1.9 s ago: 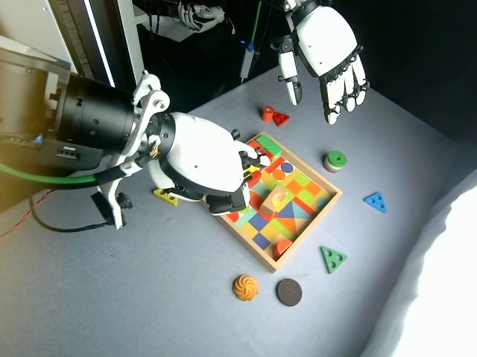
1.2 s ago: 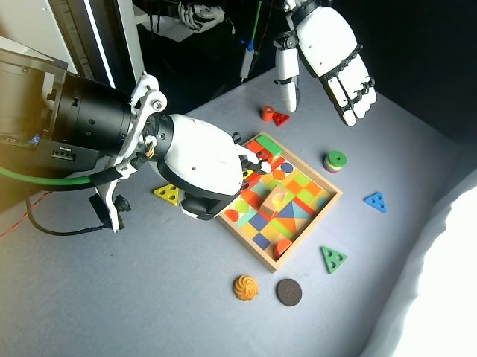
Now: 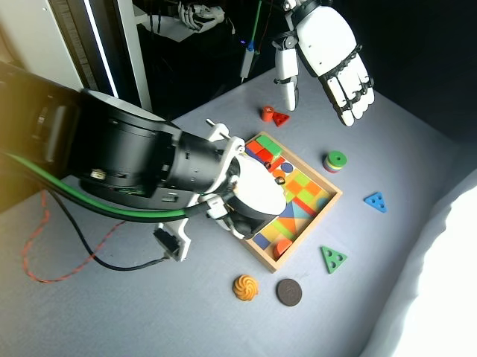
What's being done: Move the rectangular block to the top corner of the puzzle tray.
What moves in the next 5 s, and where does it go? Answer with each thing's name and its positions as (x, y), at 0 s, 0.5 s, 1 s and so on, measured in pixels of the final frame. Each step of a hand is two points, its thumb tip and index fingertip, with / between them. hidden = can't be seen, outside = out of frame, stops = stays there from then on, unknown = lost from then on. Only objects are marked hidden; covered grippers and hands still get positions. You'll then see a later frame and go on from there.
left robot hand: (260, 193)/(278, 194) (264, 198)/(280, 195) (266, 200)/(282, 196) (266, 201)/(282, 196) (263, 210)/(279, 206) (260, 219)/(277, 215) (256, 228)/(273, 225) (256, 228)/(273, 225) (269, 221)/(285, 218) (274, 237)/(290, 234) (272, 236)/(289, 233)

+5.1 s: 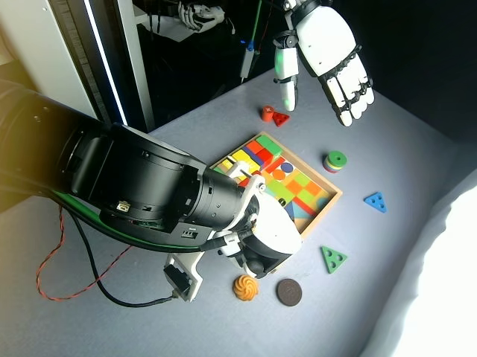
left robot hand: (272, 236)/(288, 233) (269, 238)/(285, 235) (267, 239)/(284, 236) (266, 240)/(282, 237) (264, 241)/(280, 238) (262, 242)/(278, 239) (265, 222)/(281, 219) (256, 225)/(273, 222) (253, 228)/(270, 225) (258, 233)/(275, 230) (263, 237)/(279, 234)

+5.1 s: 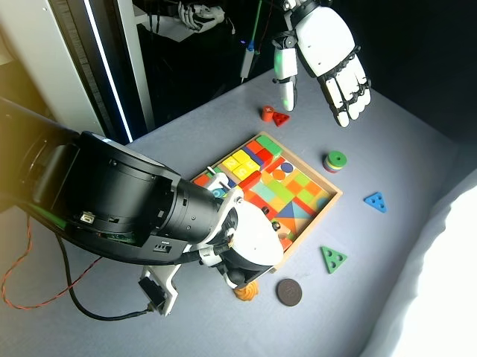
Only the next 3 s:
left robot hand: (264, 238)/(280, 234) (266, 241)/(282, 237) (268, 244)/(285, 239) (272, 245)/(288, 242) (287, 231)/(310, 225) (266, 203)/(294, 202) (256, 199)/(285, 201)

